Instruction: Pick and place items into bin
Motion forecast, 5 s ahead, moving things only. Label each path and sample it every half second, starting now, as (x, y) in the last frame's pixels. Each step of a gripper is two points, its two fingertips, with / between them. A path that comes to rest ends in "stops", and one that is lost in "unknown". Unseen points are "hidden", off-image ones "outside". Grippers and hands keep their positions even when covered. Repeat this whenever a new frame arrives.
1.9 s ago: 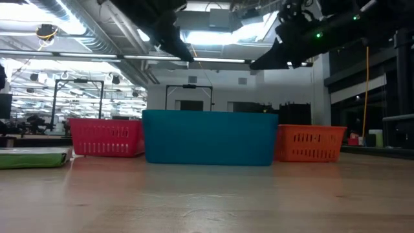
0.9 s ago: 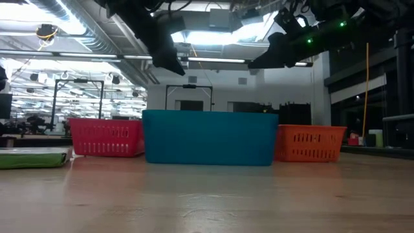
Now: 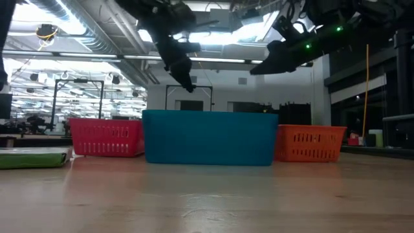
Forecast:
small green block: hidden hidden hidden hidden hidden hidden hidden (197, 83) (199, 75) (205, 61) (207, 72)
robot's left gripper: (188, 89)/(191, 92) (195, 114)/(197, 115) (195, 134)/(199, 135) (196, 133)/(202, 134) (192, 142)/(198, 144) (193, 143)/(197, 144) (190, 140)/(192, 141) (195, 94)/(197, 93) (198, 72)/(198, 71) (208, 59)/(206, 55) (210, 65)/(208, 61)
robot's right gripper: (251, 72)/(252, 72) (257, 83)/(258, 83) (262, 92)/(263, 92) (262, 92)/(263, 92) (262, 92)/(262, 92) (262, 92)/(262, 92) (262, 92)/(262, 92) (262, 92)/(263, 92) (259, 91)/(259, 91) (256, 88)/(257, 88) (254, 85)/(255, 85)

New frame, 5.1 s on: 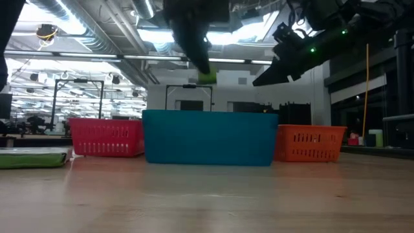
small green block: (207, 76) (217, 110) hidden hidden hidden hidden hidden hidden hidden hidden hidden
robot's left gripper: (209, 77)/(208, 73) (216, 112)/(216, 111) (215, 128)/(215, 127) (196, 119)/(193, 116) (167, 67)/(164, 61) (114, 49)/(114, 47) (45, 64)/(44, 64) outside outside outside outside
robot's right gripper: (253, 84)/(254, 84) (257, 86)/(258, 86) (259, 88)/(259, 88) (262, 93)/(262, 93) (252, 67)/(252, 67) (246, 25)/(246, 26) (207, 6)/(207, 8) (135, 13)/(136, 14) outside stops

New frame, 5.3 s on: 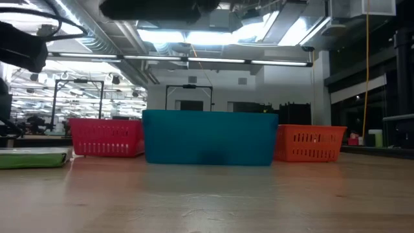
green and white Acer package: (32, 158) (32, 158) (32, 157) (32, 152) (33, 152) (33, 152) (34, 152) (34, 152) (35, 152) (36, 151) (37, 148)
robot's right gripper: (103, 12)/(105, 14) (102, 31)/(103, 32) (102, 31)/(104, 33) (102, 31)/(103, 33) (95, 76)/(97, 75) (84, 68)/(92, 68) (68, 107)/(76, 98) (57, 159)/(64, 140) (52, 160)/(61, 140) (69, 159)/(74, 140) (79, 165)/(82, 145)

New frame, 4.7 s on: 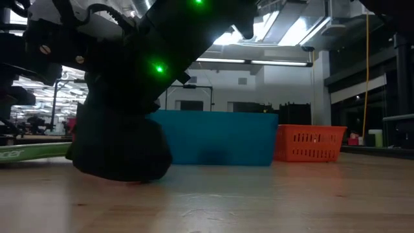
green and white Acer package: (37, 151) (37, 146) (36, 138) (35, 137) (37, 120) (47, 80) (110, 61) (156, 61) (173, 40) (188, 35) (186, 32)
robot's left gripper: outside outside outside outside outside (5, 67)/(5, 67) (40, 55)/(39, 54) (101, 27)/(101, 27) (121, 18)/(121, 18) outside (150, 3)/(145, 5)
robot's right gripper: (79, 165)/(82, 145) (77, 152)/(80, 133) (65, 140)/(69, 121) (61, 128)/(62, 126) (64, 121)/(64, 121) (79, 65)/(79, 65) (152, 62)/(152, 62) (176, 64)/(176, 64) (201, 27)/(201, 27) (218, 33)/(218, 33) (212, 30)/(212, 30)

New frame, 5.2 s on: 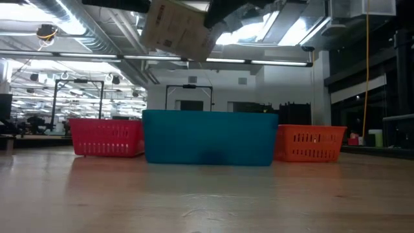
green and white Acer package: (182, 28) (179, 23) (175, 17) (168, 12) (165, 7) (167, 14) (161, 35) (126, 67) (120, 87) (117, 100) (120, 105)
robot's left gripper: (152, 7)/(148, 9) (153, 13)/(149, 17) (148, 11)/(147, 12) (140, 1)/(140, 2) outside (143, 5)/(143, 6) (152, 30)/(151, 31) (111, 58)/(110, 59) (110, 69)/(109, 71) (103, 87)/(102, 89) (110, 90)/(109, 92)
robot's right gripper: (208, 25)/(208, 25) (200, 11)/(200, 11) (197, 9)/(197, 9) (213, 19)/(213, 16) (251, 25)/(251, 25) (261, 22)/(261, 22) (272, 30)/(272, 30) (273, 38)/(273, 38) stops

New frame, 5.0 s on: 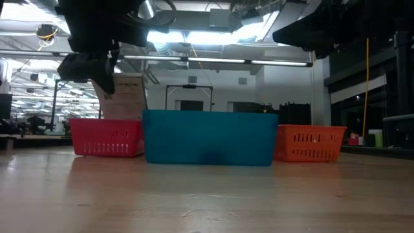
green and white Acer package: (120, 105) (119, 110) (117, 114) (117, 119) (120, 122) (119, 124) (113, 140) stops
robot's left gripper: (110, 90)/(109, 92) (110, 94)/(109, 97) (107, 98)/(104, 103) (108, 102)/(102, 109) (110, 109)/(104, 115) (115, 101)/(108, 105) (119, 76)/(114, 80) (122, 47)/(119, 47) (129, 27)/(129, 27) (126, 36)/(126, 36) (126, 38)/(126, 38)
robot's right gripper: (274, 38)/(274, 38) (274, 39)/(274, 39) (274, 39)/(274, 39) (274, 38)/(274, 38) (274, 37)/(274, 37) (274, 37)/(274, 37) (274, 37)/(274, 37) (278, 33)/(278, 33) (311, 57)/(311, 57) (413, 68)/(413, 68) outside

